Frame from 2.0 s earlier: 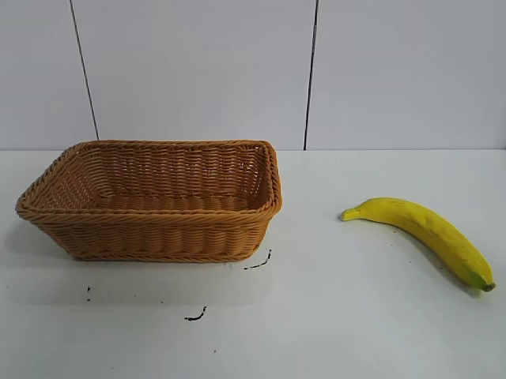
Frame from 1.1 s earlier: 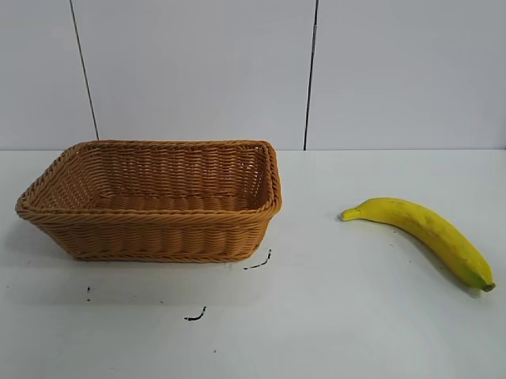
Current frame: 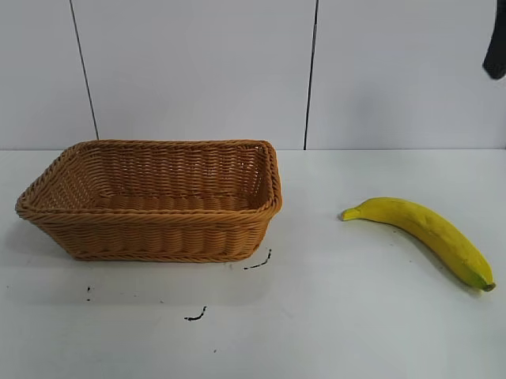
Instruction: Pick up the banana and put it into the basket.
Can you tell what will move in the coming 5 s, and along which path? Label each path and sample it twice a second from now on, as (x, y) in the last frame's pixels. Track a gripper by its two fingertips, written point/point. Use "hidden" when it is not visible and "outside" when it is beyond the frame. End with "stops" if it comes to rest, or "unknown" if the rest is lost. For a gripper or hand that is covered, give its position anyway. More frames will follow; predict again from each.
yellow banana: (427, 233) (427, 233) (427, 233) (427, 233) (427, 233) (427, 226) (428, 191) (427, 148) (398, 71) (291, 72) (185, 83)
black robot gripper: (496, 78)/(504, 67) (462, 162)/(504, 144) (439, 160)/(492, 138) (431, 174)/(484, 150) (407, 238)/(458, 218) (404, 235)/(449, 217) (412, 198)/(451, 182) (417, 153)/(449, 141) (389, 77)/(421, 64) (286, 79)/(310, 61) (183, 94)/(197, 76)

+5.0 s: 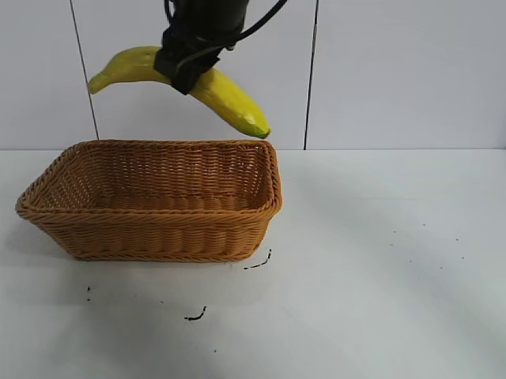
yellow banana: (185, 83) (157, 146) (158, 169) (162, 195) stops
black robot gripper: (183, 94)/(197, 76) (142, 156)/(161, 144) (144, 188)/(161, 174) (144, 166)/(161, 156) (187, 90)/(250, 73) (308, 81)/(371, 78) (409, 77)/(469, 79) (472, 93)/(500, 93) outside outside outside

